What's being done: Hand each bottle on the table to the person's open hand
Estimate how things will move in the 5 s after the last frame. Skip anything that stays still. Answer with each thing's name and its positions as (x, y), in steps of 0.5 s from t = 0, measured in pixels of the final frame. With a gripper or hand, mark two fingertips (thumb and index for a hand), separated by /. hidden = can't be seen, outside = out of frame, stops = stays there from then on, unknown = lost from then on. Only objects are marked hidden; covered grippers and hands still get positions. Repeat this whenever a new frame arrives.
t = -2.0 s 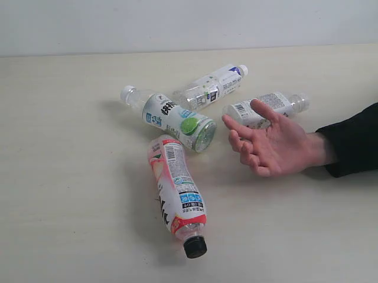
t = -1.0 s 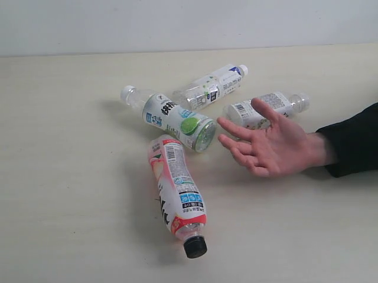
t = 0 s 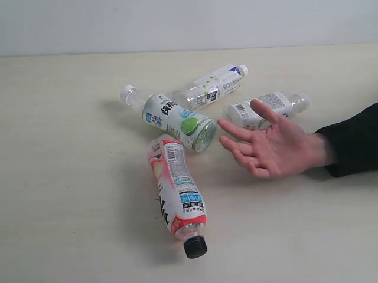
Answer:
pink-label bottle with black cap: (178, 192) (178, 192) (178, 192) (178, 192) (178, 192) (180, 191) (184, 189) (188, 189) (213, 152) (276, 137) (282, 154)
person's hand: (252, 102)/(219, 121) (253, 101)/(218, 127) (255, 101)/(217, 132) (256, 100)/(217, 137) (254, 102)/(219, 137) (255, 103)/(220, 139) (250, 108)/(221, 141) (250, 107)/(222, 140) (253, 105)/(221, 138) (252, 106)/(218, 129) (258, 104)/(216, 132)
robot's right gripper: outside (282, 89)/(291, 86) (211, 133)/(244, 120) (150, 175)/(185, 149) (150, 175)/(189, 148) (156, 195)/(192, 171) (162, 201)/(192, 181) (168, 201)/(194, 182) (172, 171)/(201, 147) (259, 138)/(291, 123) (256, 162)/(285, 149)

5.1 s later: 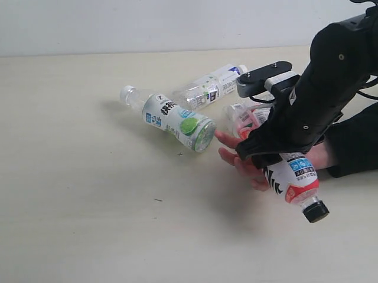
pink-label bottle with black cap: (279, 159) (276, 156) (276, 155) (276, 156) (274, 156) (275, 143) (281, 120) hidden hidden hidden hidden
person's hand: (260, 103)/(216, 133) (265, 94)/(220, 128) (268, 100)/(223, 127) (274, 116)/(219, 133) (267, 123)/(210, 161) (271, 118)/(227, 167) (298, 96)/(248, 159) outside outside outside outside
robot's right gripper: (255, 166)/(283, 153) (251, 163)/(280, 150) (242, 164)/(285, 145) (251, 109)/(300, 91) (359, 106)/(359, 106) (344, 127)/(344, 127) (342, 133)/(342, 133) outside outside outside outside

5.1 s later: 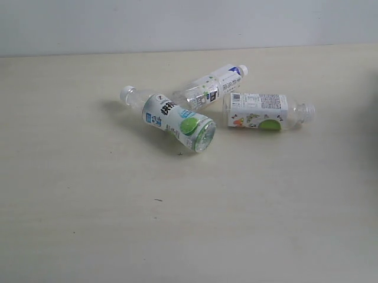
robot's right gripper: outside outside outside (359, 32)/(359, 32) (277, 86)/(277, 85) (236, 53)/(236, 53) (200, 80)/(202, 78) (179, 106)/(195, 89) (174, 107)/(194, 84) (177, 125)/(195, 99) (166, 143)/(181, 115)

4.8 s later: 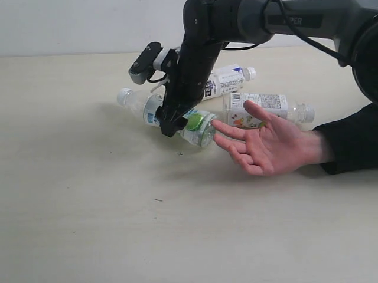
lime-label bottle with white cap: (169, 117) (165, 121) (158, 114) (161, 60) (256, 39) (281, 84) (275, 115) (272, 133) (268, 138) (265, 139) hidden
person's hand: (245, 103)/(213, 122) (245, 104)/(213, 122) (245, 104)/(213, 123) (245, 104)/(212, 125) (245, 103)/(211, 123) (245, 103)/(211, 123) (246, 106)/(211, 124) (250, 111)/(211, 127) (252, 112)/(212, 127) (253, 112)/(212, 126) outside
robot's right gripper: (167, 135)/(183, 107) (168, 147)/(182, 121) (165, 140)/(177, 119) (156, 83)/(174, 63) (231, 52)/(258, 36) (267, 113)/(296, 102) (255, 136)/(284, 127) (254, 150)/(282, 141) (251, 157)/(281, 148) (247, 145)/(284, 135) (278, 101)/(306, 90)

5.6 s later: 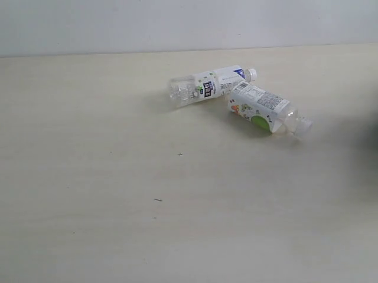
person's hand: outside outside outside outside outside (287, 54)/(251, 75) (255, 98)/(218, 117) (249, 106)/(211, 126) stops

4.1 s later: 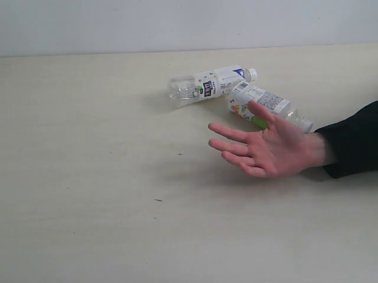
robot's left gripper: outside outside outside (168, 36)/(168, 37) (196, 60)/(196, 61) (192, 49)/(203, 85) (194, 61)/(205, 95) (192, 73)/(203, 107) (192, 73)/(203, 107) (192, 74)/(203, 107) (192, 79)/(200, 100)

